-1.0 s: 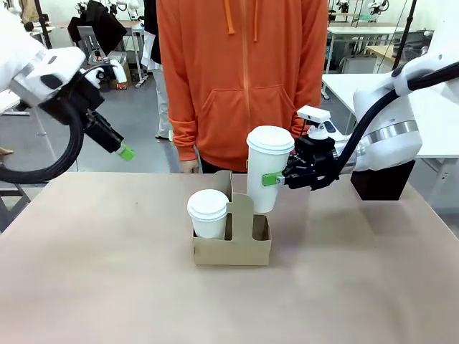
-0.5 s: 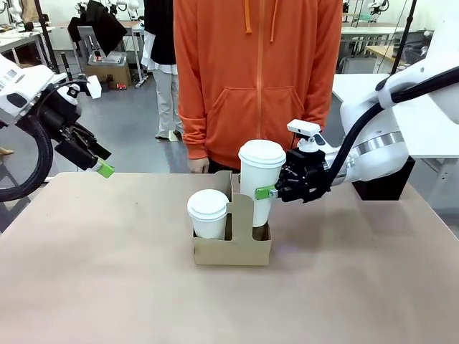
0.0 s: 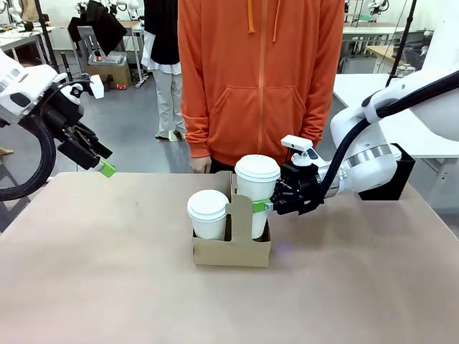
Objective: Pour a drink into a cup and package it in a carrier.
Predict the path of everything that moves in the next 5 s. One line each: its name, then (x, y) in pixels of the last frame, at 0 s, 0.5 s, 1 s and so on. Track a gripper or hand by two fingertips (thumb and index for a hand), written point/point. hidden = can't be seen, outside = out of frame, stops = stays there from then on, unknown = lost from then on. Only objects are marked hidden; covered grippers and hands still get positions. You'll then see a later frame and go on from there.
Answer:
white paper cup with lid: (255, 196) (255, 209) (255, 214) (255, 217) (255, 220) (255, 221) (255, 221) (255, 221) (255, 221) (256, 217) (259, 197)
white paper cup with lid: (210, 223) (210, 223) (211, 223) (212, 223) (213, 222) (213, 222) (213, 222) (213, 222) (213, 222) (214, 218) (221, 197)
brown cardboard cup carrier: (231, 228) (231, 228) (232, 226) (233, 226) (234, 225) (234, 225) (234, 225) (234, 225) (234, 225) (235, 221) (240, 202)
hand on the left: (208, 171)/(202, 177) (208, 171)/(202, 177) (208, 171)/(202, 177) (208, 172)/(202, 177) (207, 172)/(202, 177) (207, 172)/(202, 177) (207, 172)/(202, 177) (208, 172)/(202, 177) (217, 161)/(214, 168) (232, 145)/(224, 156) (242, 148)/(244, 154)
hand on the right: outside (299, 166)/(303, 171) (299, 167)/(303, 172) (299, 168)/(302, 172) (298, 168)/(302, 173) (298, 169)/(299, 173) (298, 169)/(297, 173) (298, 169)/(297, 173) (297, 169)/(296, 173) (294, 164)/(291, 169) (283, 147)/(282, 151)
robot's right gripper: (235, 194)/(251, 206) (236, 205)/(252, 217) (236, 209)/(254, 225) (238, 207)/(257, 226) (266, 189)/(282, 208) (311, 175)/(322, 191) (362, 180)/(363, 192) (382, 193)/(379, 205) stops

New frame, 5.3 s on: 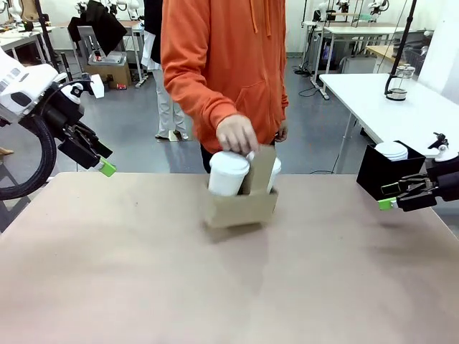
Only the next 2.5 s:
white paper cup with lid: (260, 186) (311, 124) (369, 96) (414, 87) (425, 87) hidden
white paper cup with lid: (225, 184) (295, 127) (355, 99) (390, 87) (405, 88) (408, 88)
brown cardboard cup carrier: (242, 191) (301, 130) (360, 102) (401, 90) (414, 89) (415, 88)
hand on the left: (247, 150)/(256, 152) (312, 93)/(317, 95) (373, 70)/(377, 72) (416, 63)/(421, 66) (411, 81)/(413, 84) (361, 119)/(356, 125)

